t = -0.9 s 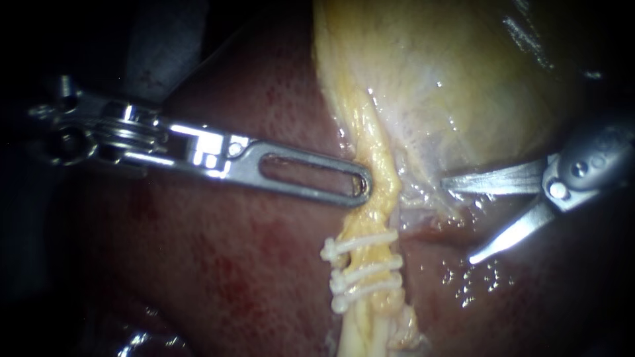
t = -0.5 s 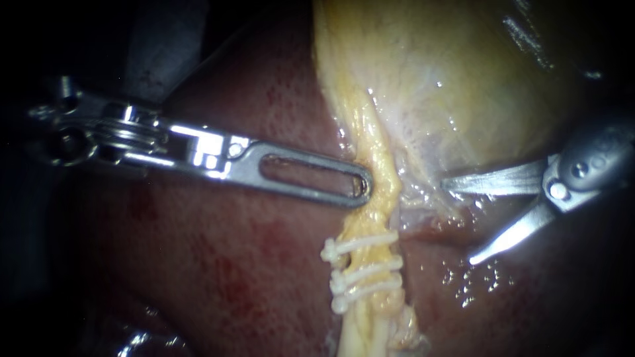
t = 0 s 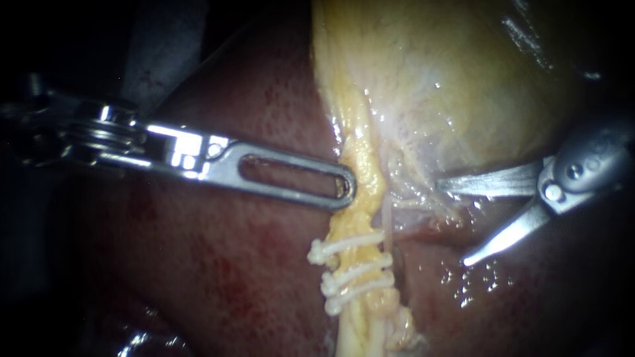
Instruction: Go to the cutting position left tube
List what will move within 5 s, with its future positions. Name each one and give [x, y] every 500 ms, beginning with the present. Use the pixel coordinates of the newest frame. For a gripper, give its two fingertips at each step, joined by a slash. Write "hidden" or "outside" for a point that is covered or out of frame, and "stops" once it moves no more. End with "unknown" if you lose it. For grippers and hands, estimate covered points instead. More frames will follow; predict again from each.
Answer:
yellow tube with white clips: [357, 238] [333, 235] [335, 242] [334, 245] [336, 248] stops
left gripper: [354, 189]/[348, 185] [323, 184]/[317, 181] [326, 191]/[320, 186] [325, 194]/[319, 189] [329, 198]/[322, 193] [331, 200]/[324, 195] [333, 200]/[326, 195] stops
right gripper: [436, 185]/[463, 263] [420, 183]/[439, 262] [384, 209]/[400, 277] [360, 220]/[382, 286] [352, 234]/[370, 299] [348, 241]/[354, 304] [342, 244]/[338, 304] [336, 248]/[323, 304] [334, 249]/[316, 303] [332, 249]/[311, 302] [330, 250]/[309, 302]

